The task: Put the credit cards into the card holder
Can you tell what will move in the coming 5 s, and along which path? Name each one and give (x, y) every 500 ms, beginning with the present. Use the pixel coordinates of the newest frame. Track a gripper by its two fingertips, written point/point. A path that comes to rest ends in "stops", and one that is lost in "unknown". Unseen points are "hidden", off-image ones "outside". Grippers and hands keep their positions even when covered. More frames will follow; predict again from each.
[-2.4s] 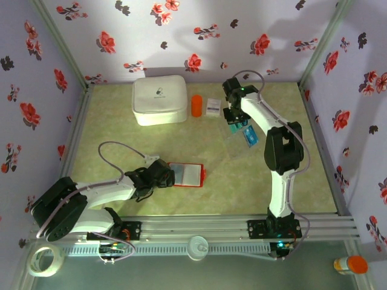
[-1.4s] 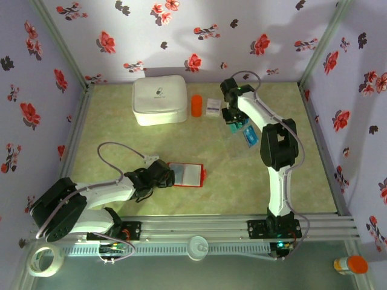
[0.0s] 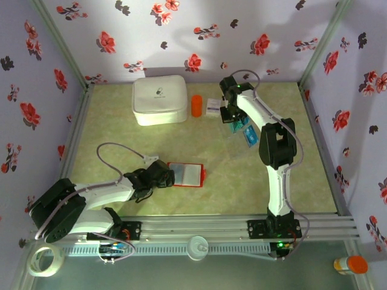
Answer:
teal credit card: (231, 125) (220, 123) (201, 143) (186, 168) (185, 168) (185, 168) (184, 168) (188, 166) (189, 168) stops
robot's left gripper: (149, 177)/(169, 175) (149, 177)/(169, 175) (148, 177)/(169, 175) (144, 179)/(165, 177) (140, 181)/(162, 180) (146, 172)/(168, 172) (148, 174)/(169, 174) stops
robot's right gripper: (231, 122)/(232, 122) (219, 112)/(220, 112) (202, 150)/(202, 150) (188, 167)/(189, 167) (190, 168)/(190, 168) (191, 170)/(191, 170) (190, 169)/(190, 169) (193, 166)/(193, 166) (194, 169)/(194, 169) stops

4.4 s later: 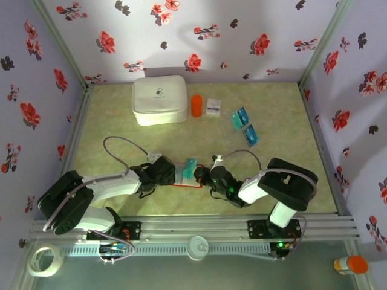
teal credit card: (190, 169) (189, 169) (189, 170) (189, 172) (189, 173) (189, 174) (188, 175) (188, 176) (186, 176) stops
robot's right gripper: (195, 170)/(195, 170) (194, 169)/(194, 169) (194, 170)/(194, 170) (193, 173)/(194, 173) (193, 173)/(194, 173) (194, 175)/(194, 176) (194, 176)/(194, 176) (193, 177)/(193, 177) (191, 177)/(192, 177) (187, 174)/(191, 176) (190, 168)/(193, 168)

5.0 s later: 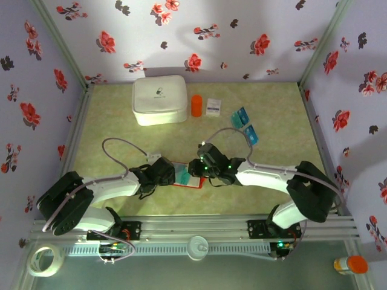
teal credit card: (184, 175) (181, 175) (177, 174) stops
robot's left gripper: (149, 175)/(169, 174) (149, 175)/(170, 173) (146, 176)/(167, 175) (143, 178)/(165, 177) (143, 178)/(165, 177) (143, 178)/(165, 176) (143, 178)/(165, 176) (143, 178)/(164, 176) (143, 170)/(164, 167) (153, 165)/(173, 161) (159, 165)/(178, 161)
robot's right gripper: (190, 168)/(193, 168) (189, 173)/(190, 173) (183, 170)/(183, 170) (183, 172)/(183, 172) (182, 177)/(182, 177) (181, 174)/(181, 174) (186, 169)/(186, 169) (182, 172)/(183, 172) (186, 165)/(192, 165) (202, 173)/(214, 173) (210, 171)/(210, 171)

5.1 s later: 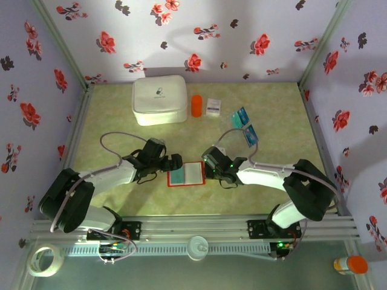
teal credit card: (177, 175) (177, 175) (177, 175) (177, 175) (178, 174) (179, 172) hidden (194, 172) (196, 171) hidden hidden
red card holder: (186, 174) (186, 174) (186, 174) (186, 174) (187, 174) (187, 173) (192, 173) (193, 173) stops
robot's left gripper: (160, 165)/(179, 161) (162, 164)/(181, 160) (163, 164)/(181, 158) (166, 166)/(183, 161) (167, 166)/(185, 161) (171, 160)/(188, 155) (184, 159)/(199, 153) (185, 158)/(199, 152) (185, 159)/(200, 153) (196, 162)/(211, 157) (195, 165)/(210, 160)
robot's right gripper: (209, 170)/(211, 170) (207, 166)/(208, 166) (200, 173)/(200, 173) (200, 174)/(200, 174) (199, 173)/(199, 174) (198, 173)/(199, 173) (200, 174)/(200, 174) (207, 168)/(212, 169) (214, 168)/(215, 168) (212, 167)/(213, 167) (221, 167)/(223, 167)

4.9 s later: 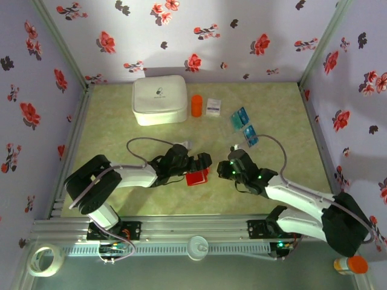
robot's left gripper: (195, 165)/(211, 160) (190, 154)/(206, 148) (167, 138)/(181, 128) (159, 148)/(175, 139) (169, 163)/(187, 158) (169, 172)/(189, 169) (170, 171)/(190, 170) stops
robot's right gripper: (220, 166)/(221, 167) (213, 169)/(214, 169) (177, 170)/(178, 170) (194, 173)/(194, 173) (200, 174)/(200, 174) (200, 174)/(200, 174) (199, 174)/(200, 174) (210, 163)/(210, 163) (205, 161)/(210, 161) (206, 163)/(208, 163) (206, 163)/(206, 163)

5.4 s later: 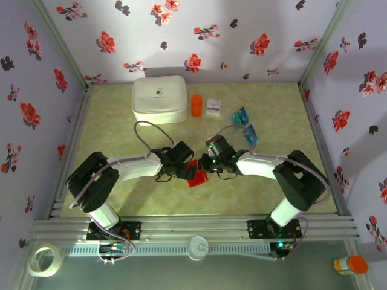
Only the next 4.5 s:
robot's left gripper: (170, 169)/(190, 173) (169, 168)/(189, 172) (167, 165)/(188, 169) (168, 166)/(188, 171) (168, 166)/(188, 171) (168, 166)/(188, 171) (168, 166)/(188, 171) (168, 166)/(188, 171) (168, 166)/(188, 171) (164, 152)/(185, 155)

